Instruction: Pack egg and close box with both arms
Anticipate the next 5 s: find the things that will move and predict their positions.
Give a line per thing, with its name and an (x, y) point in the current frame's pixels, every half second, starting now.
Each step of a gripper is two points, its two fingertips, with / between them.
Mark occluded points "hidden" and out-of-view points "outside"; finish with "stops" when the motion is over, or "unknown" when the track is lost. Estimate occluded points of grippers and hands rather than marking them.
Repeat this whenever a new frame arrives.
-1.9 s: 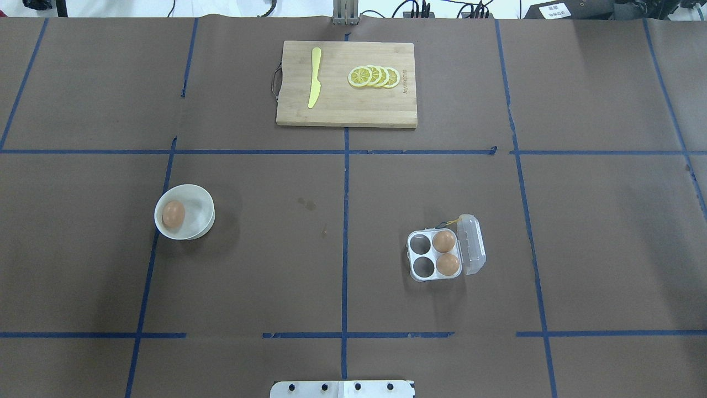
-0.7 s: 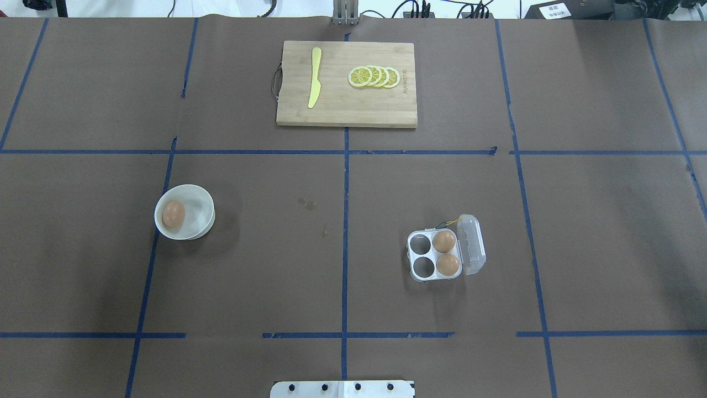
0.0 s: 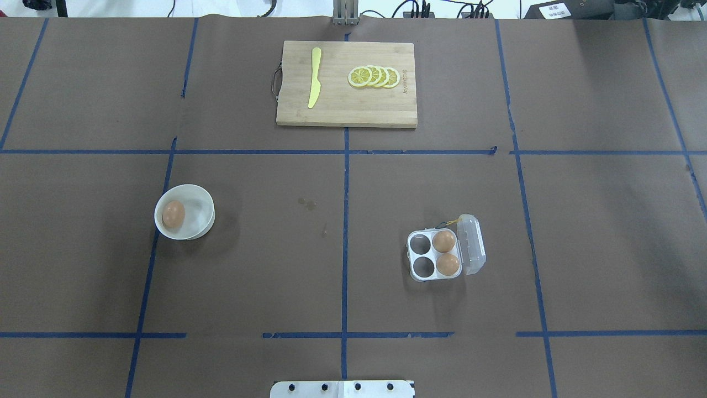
robot's left gripper: outside outside/(6, 108) (61, 130)/(98, 136) (126, 171)/(166, 170) (159, 191)/(194, 189) (166, 204)/(200, 203) (167, 211)/(202, 210) (166, 212)/(200, 212) (166, 214)/(200, 214) (170, 217)/(202, 217) (177, 217)/(199, 217)

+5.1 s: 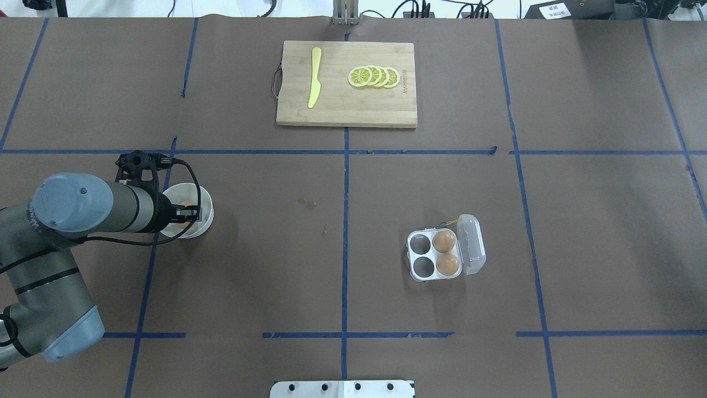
brown egg: (186, 213) (213, 186) (241, 159) (275, 145) (328, 171) (377, 206) (412, 230) (425, 242) (431, 255) stops
robot's left gripper: (179, 217)/(198, 217) (183, 209)/(203, 211) (213, 170)/(232, 176) (271, 145)/(288, 155) (323, 166)/(340, 178) (371, 199)/(386, 217) (409, 221)/(421, 242) (420, 235)/(431, 255) (426, 248)/(436, 268) stops

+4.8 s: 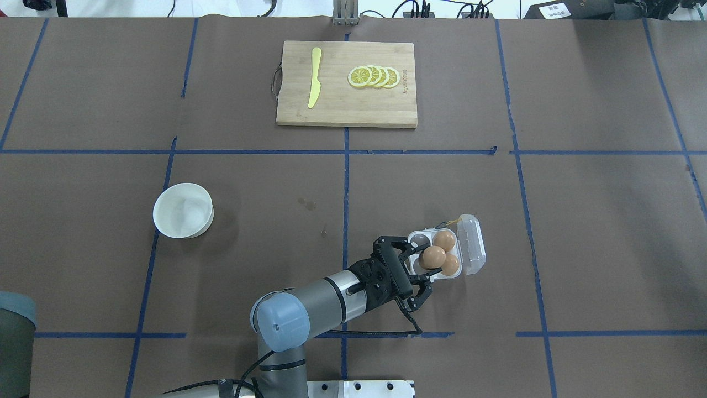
brown egg: (433, 256) (425, 266) stops
robot's left gripper: (428, 248)/(438, 269) (424, 244)/(439, 276) (423, 239)/(443, 277) (419, 225)/(444, 267) (369, 186)/(396, 223) (242, 120)/(274, 150) (55, 43)/(94, 78) outside outside outside outside
robot's right gripper: outside outside outside outside outside outside outside outside outside (668, 160)/outside (571, 194)/(612, 192)

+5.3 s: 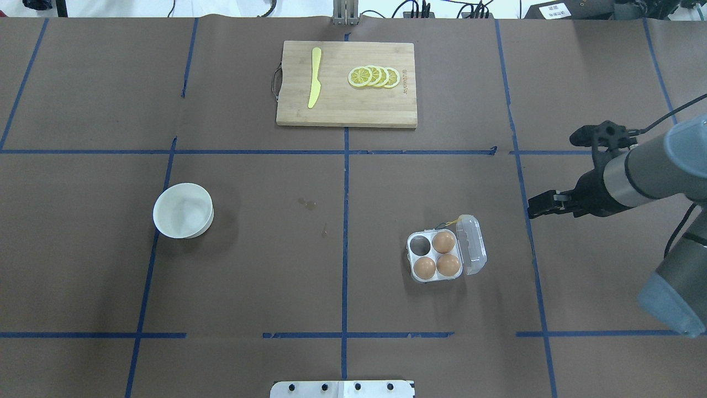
robot's right gripper: (530, 214)/(571, 213) (464, 227)/(505, 228) (447, 225)/(488, 226) (481, 205)/(523, 204) (614, 174)/(656, 163) outside outside outside stops

